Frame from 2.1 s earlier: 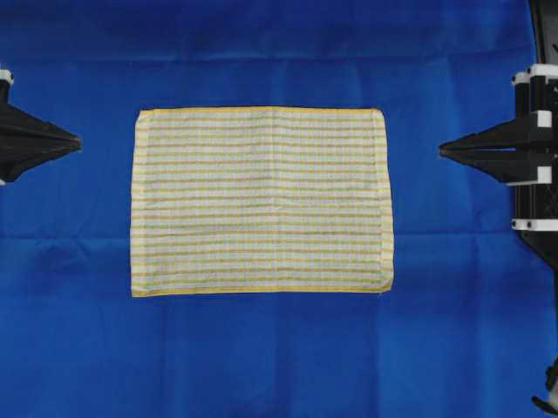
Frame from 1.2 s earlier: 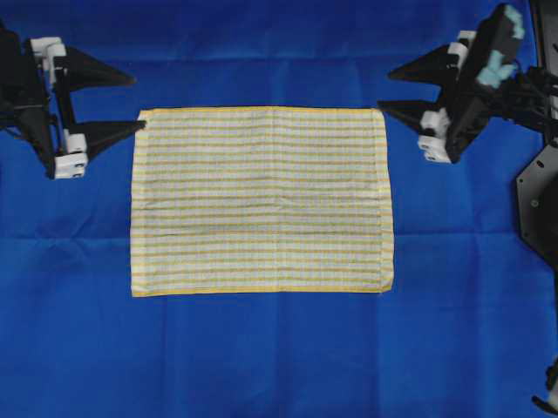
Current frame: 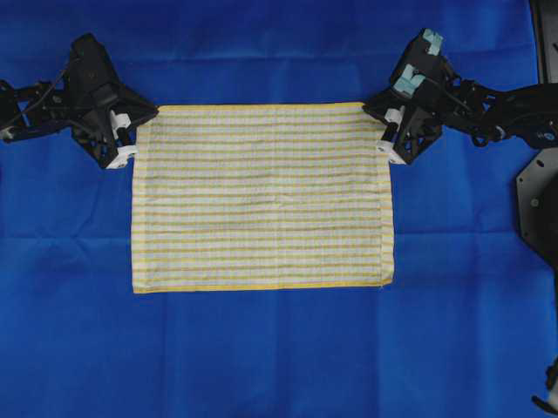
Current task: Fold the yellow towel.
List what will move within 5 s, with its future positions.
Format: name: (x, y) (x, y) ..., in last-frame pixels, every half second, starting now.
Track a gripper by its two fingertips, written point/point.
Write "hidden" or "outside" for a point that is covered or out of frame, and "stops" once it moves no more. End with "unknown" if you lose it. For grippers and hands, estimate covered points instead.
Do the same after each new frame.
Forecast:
yellow checked towel: (262, 198) (263, 195) (263, 191) (263, 193) (263, 219) (263, 232) stops
robot's left gripper: (149, 110)/(152, 116) (151, 103)/(154, 109) (150, 94)/(153, 100) (151, 104)/(154, 111) (149, 178)/(150, 185) (141, 242)/(140, 250) (143, 246)/(142, 254) (147, 229)/(142, 273) (157, 168)/(161, 209) (149, 167)/(156, 202) (146, 187)/(147, 191)
robot's right gripper: (369, 108)/(373, 103) (368, 101)/(372, 96) (371, 96)/(375, 92) (377, 111)/(381, 106) (374, 181)/(377, 175) (382, 238)/(382, 232) (382, 252)/(383, 245) (378, 285)/(381, 233) (369, 211)/(384, 168) (370, 213)/(386, 172) (379, 203)/(382, 192)

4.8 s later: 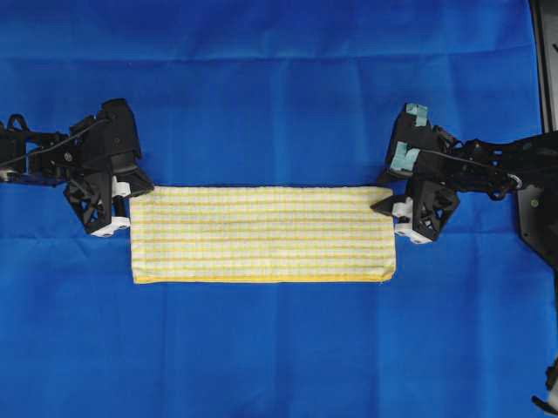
yellow checked towel: (262, 234) (262, 234) (264, 219) (265, 192) (277, 177) (293, 167) (309, 157) (323, 154) (339, 154) (338, 155) (300, 174)
robot's left gripper: (147, 185)/(148, 189) (147, 187)/(147, 192) (156, 178)/(157, 183) (153, 168)/(154, 173) (156, 182)/(156, 188) (204, 249)/(204, 255) (290, 277)/(289, 283) (336, 288)/(335, 294) (362, 292)/(361, 298) (347, 285)/(346, 291) (278, 283)/(277, 288)
robot's right gripper: (373, 208)/(385, 178) (377, 200)/(380, 193) (376, 185)/(378, 178) (381, 177)/(382, 169) (368, 149)/(370, 142) (352, 63)/(357, 57) (334, 29)/(339, 23) (328, 25)/(332, 19) (354, 27)/(359, 21) (337, 30)/(342, 24) (265, 42)/(269, 35)

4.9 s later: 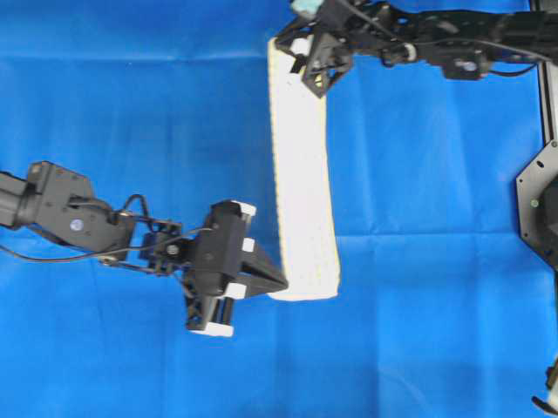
yellow checked towel: (303, 173) (285, 175) (275, 177) (268, 178) (268, 178) (268, 178) (268, 178) (268, 178) (268, 171) (269, 167) (269, 165)
robot's left gripper: (288, 282)/(287, 288) (258, 283)/(257, 289) (256, 267)/(251, 300) (240, 240)/(236, 276) (216, 146)/(220, 186) (207, 106)/(217, 150) (207, 27)/(229, 66) (219, 39)/(239, 73) (235, 49)/(242, 61) (239, 51)/(243, 57) (238, 42)/(241, 48)
robot's right gripper: (274, 39)/(278, 33) (251, 48)/(256, 41) (248, 52)/(258, 38) (270, 67)/(292, 34) (341, 81)/(363, 46) (337, 85)/(359, 50) (306, 48)/(333, 20) (300, 62)/(327, 39) (302, 62)/(315, 53) (305, 57)/(311, 54) (311, 48)/(317, 44)

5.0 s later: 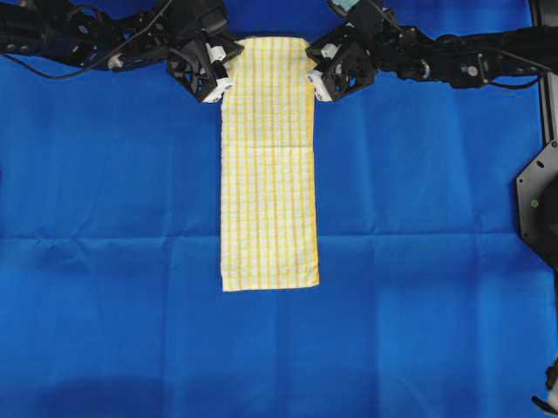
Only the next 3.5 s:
yellow checked towel: (269, 165) (269, 186) (269, 207) (269, 222) (269, 225) stops
robot's left gripper: (238, 42)/(241, 48) (243, 76)/(245, 83) (239, 178)/(240, 186) (238, 244)/(238, 252) (241, 258)/(240, 266) (239, 263)/(238, 271) (240, 247)/(234, 286) (197, 224)/(187, 267)
robot's right gripper: (311, 48)/(317, 44) (310, 74)/(316, 69) (310, 161)/(314, 154) (309, 217)/(312, 210) (308, 236)/(311, 228) (305, 252)/(308, 244) (302, 270)/(313, 227) (360, 253)/(359, 198)

